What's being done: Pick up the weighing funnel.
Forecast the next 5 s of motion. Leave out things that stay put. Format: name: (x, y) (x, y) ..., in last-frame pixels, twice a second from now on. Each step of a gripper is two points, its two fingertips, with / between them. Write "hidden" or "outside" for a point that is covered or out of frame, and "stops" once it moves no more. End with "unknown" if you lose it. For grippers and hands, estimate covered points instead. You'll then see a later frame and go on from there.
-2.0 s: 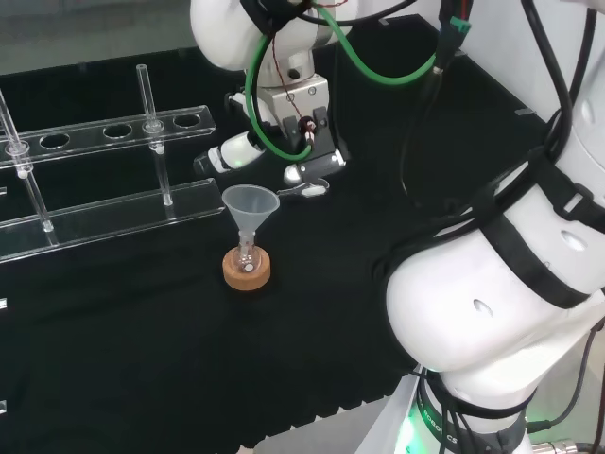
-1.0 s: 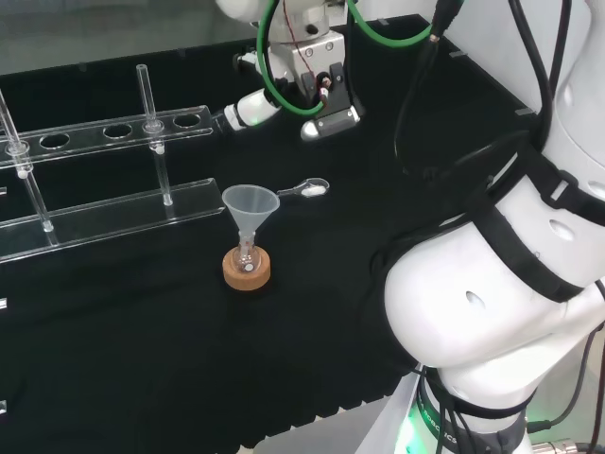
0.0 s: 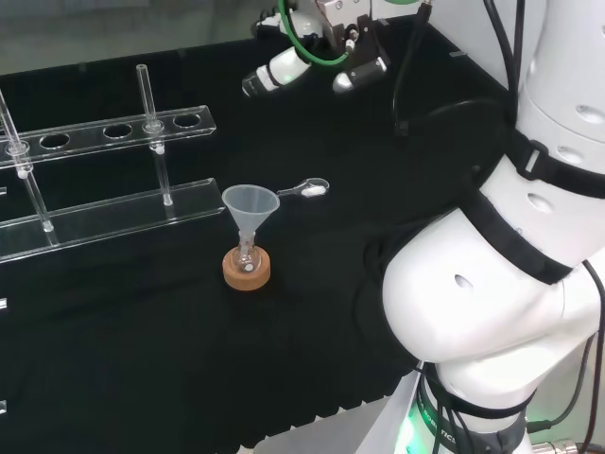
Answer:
robot gripper: (248, 87)/(340, 84) (273, 115)/(360, 108) (298, 144)/(379, 131) (301, 164)/(377, 149) (297, 183)/(371, 166) (293, 200)/(364, 185) (298, 211)/(362, 197) (303, 213)/(366, 199) (306, 207)/(367, 194) (304, 204)/(363, 192) (303, 203)/(359, 192)

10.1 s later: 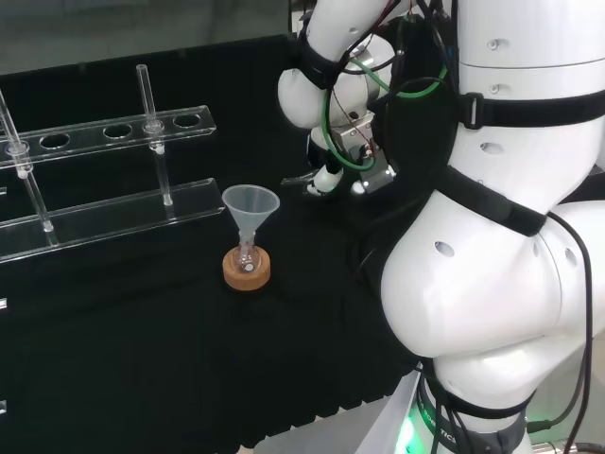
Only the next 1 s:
clear glass weighing funnel with white powder: (312, 178) (311, 161) (308, 136)
robot gripper: (308, 193)/(357, 188) (309, 178)/(360, 174) (307, 152)/(361, 152)

